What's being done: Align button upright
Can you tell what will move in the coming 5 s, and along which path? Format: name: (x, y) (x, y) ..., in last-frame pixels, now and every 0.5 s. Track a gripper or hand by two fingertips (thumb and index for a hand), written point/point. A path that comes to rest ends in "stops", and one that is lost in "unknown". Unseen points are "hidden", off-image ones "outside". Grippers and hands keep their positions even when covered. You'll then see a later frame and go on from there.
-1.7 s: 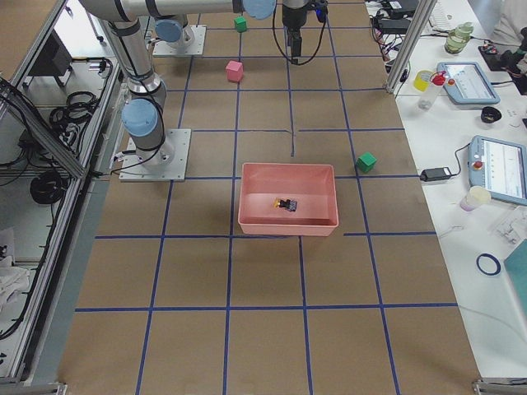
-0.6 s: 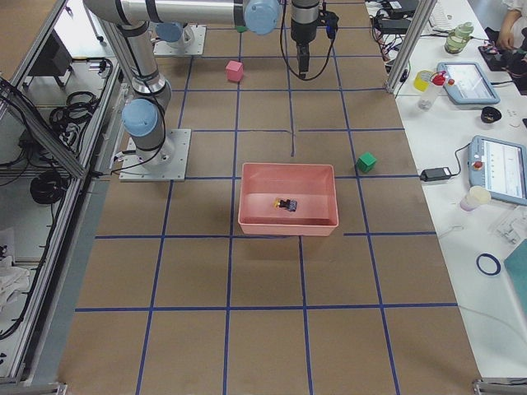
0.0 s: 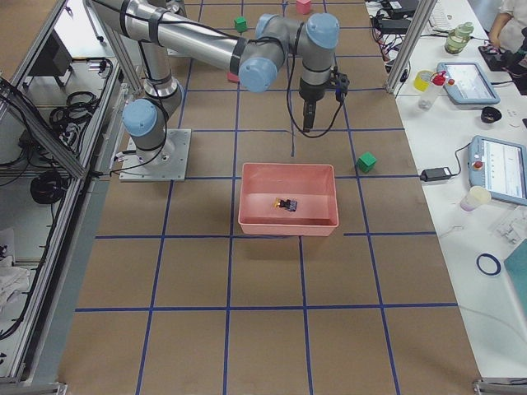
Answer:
robot's right gripper: (307, 112)/(306, 132) (300, 158)/(299, 179) (293, 177)/(291, 198) (292, 181)/(291, 202) (295, 186)/(293, 207) (294, 188)/(293, 209) (294, 189)/(295, 210) (294, 190)/(295, 211) (293, 190)/(293, 211) (297, 185)/(295, 206) (298, 184)/(296, 205)

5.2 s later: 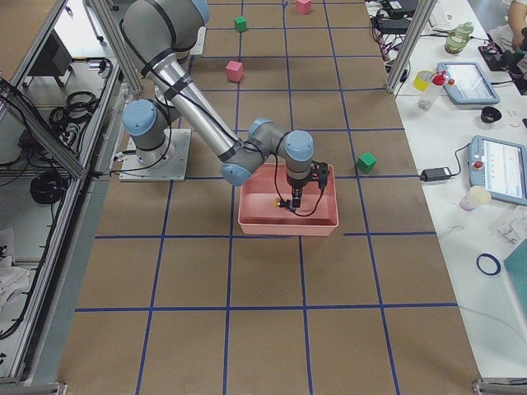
yellow-capped black push button: (286, 204) (286, 204) (286, 204) (286, 204) (286, 204) (286, 204) (287, 199) (298, 175) (306, 131) (308, 86) (300, 77)
person's hand: outside outside outside outside outside outside (492, 21)/(484, 22) (472, 20)/(462, 18) (459, 18)/(450, 15) stops
robot's right gripper: (298, 184)/(296, 205) (298, 185)/(297, 206) (296, 189)/(294, 209) (294, 191)/(293, 211) (293, 192)/(292, 213) (292, 196)/(290, 213) (293, 198)/(293, 207) (301, 177)/(302, 187) (320, 123)/(322, 132) (313, 77)/(314, 84) (303, 65)/(304, 71)

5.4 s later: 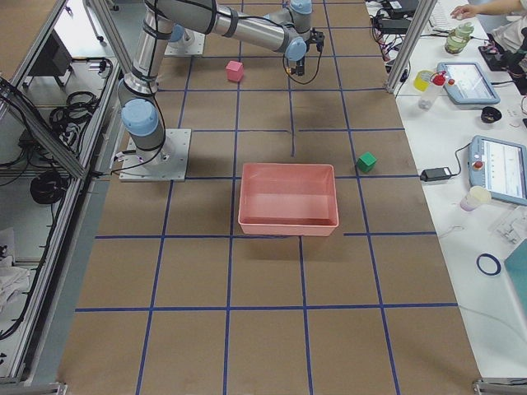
yellow-capped black push button: (294, 71) (291, 76) (287, 81) (285, 85) stops
robot's left gripper: outside outside outside outside outside outside outside outside/(281, 6) (287, 28)/(286, 36) (287, 49)/(286, 57) (287, 64)/(286, 73)
robot's right gripper: (300, 69)/(300, 75) (294, 78)/(295, 84) (291, 82)/(292, 87) (290, 83)/(291, 88) (289, 80)/(290, 89) (291, 65)/(293, 78) (287, 53)/(290, 69) (282, 41)/(285, 57) (284, 37)/(287, 53) (283, 42)/(288, 56) (282, 43)/(287, 58)

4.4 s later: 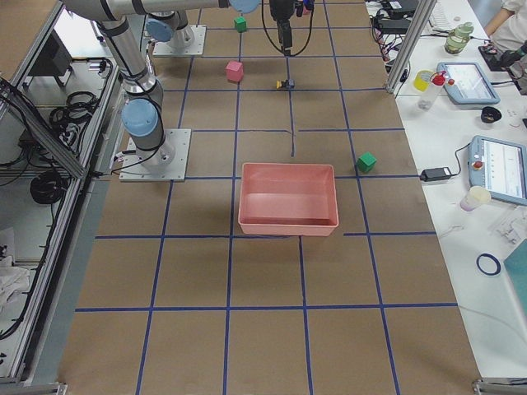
robot's left gripper: (286, 45)/(286, 53) (288, 62)/(286, 71) (287, 72)/(285, 81) (285, 79)/(284, 88) (284, 82)/(283, 91) (286, 85)/(286, 89) (288, 80)/(291, 83) (285, 80)/(291, 81) (283, 81)/(290, 82) (280, 79)/(287, 80) (278, 78)/(285, 79)

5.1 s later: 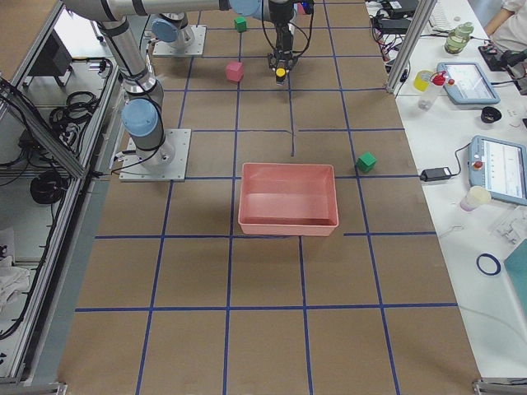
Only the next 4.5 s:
robot's left gripper: (278, 78)/(285, 79) (277, 82)/(284, 83) (276, 84)/(283, 85) (271, 81)/(289, 84) (276, 75)/(294, 78) (288, 62)/(307, 63) (297, 36)/(316, 36) (296, 4)/(311, 8) outside outside

